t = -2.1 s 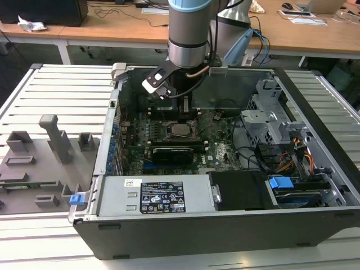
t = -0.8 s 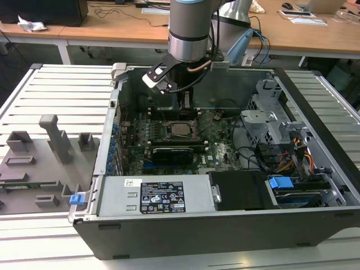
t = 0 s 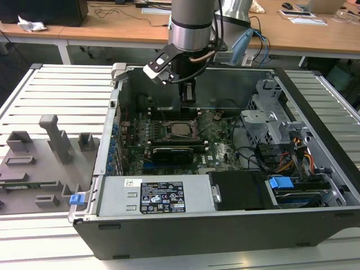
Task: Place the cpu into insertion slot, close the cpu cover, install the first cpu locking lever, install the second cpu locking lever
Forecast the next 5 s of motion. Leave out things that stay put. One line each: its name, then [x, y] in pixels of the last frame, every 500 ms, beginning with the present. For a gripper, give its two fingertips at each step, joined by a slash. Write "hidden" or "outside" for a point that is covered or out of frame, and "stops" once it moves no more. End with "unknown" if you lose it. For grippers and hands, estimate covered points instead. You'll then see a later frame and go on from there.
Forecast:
gripper: [184, 119]/[184, 118] [191, 118]/[191, 118] [193, 117]/[193, 117] [198, 117]/[198, 117] [201, 117]/[201, 117] [207, 117]/[207, 117] [212, 119]/[212, 118] [216, 120]/[216, 120] [218, 122]/[218, 122] [216, 122]/[216, 122] [211, 122]/[211, 122]

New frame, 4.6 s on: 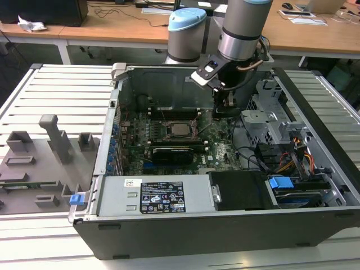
metal CPU locking lever: [204, 129] [199, 126] [195, 124] [192, 124] [190, 125] [188, 126] [186, 127] [184, 129] [181, 133] stops
gripper: [216, 122]/[216, 122] [210, 122]/[209, 122] [205, 123]/[205, 122] [201, 123]/[201, 123] [194, 125]/[194, 124] [189, 127]/[189, 127] [185, 128]/[185, 128] [181, 130]/[181, 130] [177, 132]/[177, 132] stops

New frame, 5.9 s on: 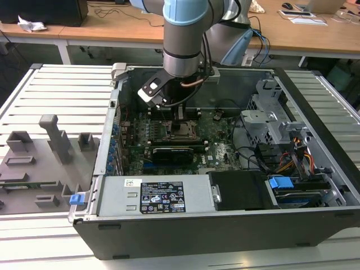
gripper: [175, 134]/[175, 134] [175, 135]/[175, 135] [175, 135]/[175, 135] [177, 135]/[177, 135] [176, 133]/[176, 133] [174, 134]/[174, 134] [175, 136]/[175, 136] [176, 135]/[176, 135] [177, 134]/[177, 133] [179, 134]/[179, 133] [182, 133]/[182, 133]

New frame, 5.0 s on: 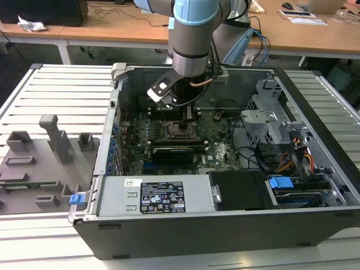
gripper: [182, 133]/[182, 133] [183, 133]/[183, 133] [183, 132]/[183, 132] [183, 131]/[183, 131] [183, 127]/[183, 127] [184, 123]/[184, 123] [184, 118]/[184, 117] [185, 109]/[185, 109] stops

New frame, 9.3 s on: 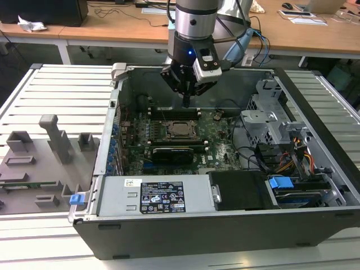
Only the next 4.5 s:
gripper: [185, 112]/[185, 112] [185, 112]/[185, 112] [185, 113]/[184, 113] [180, 113]/[179, 113] [179, 113]/[179, 113] [178, 114]/[178, 114] [174, 115]/[174, 115] [167, 117]/[167, 117] [163, 118]/[162, 118] [158, 118]/[157, 118]

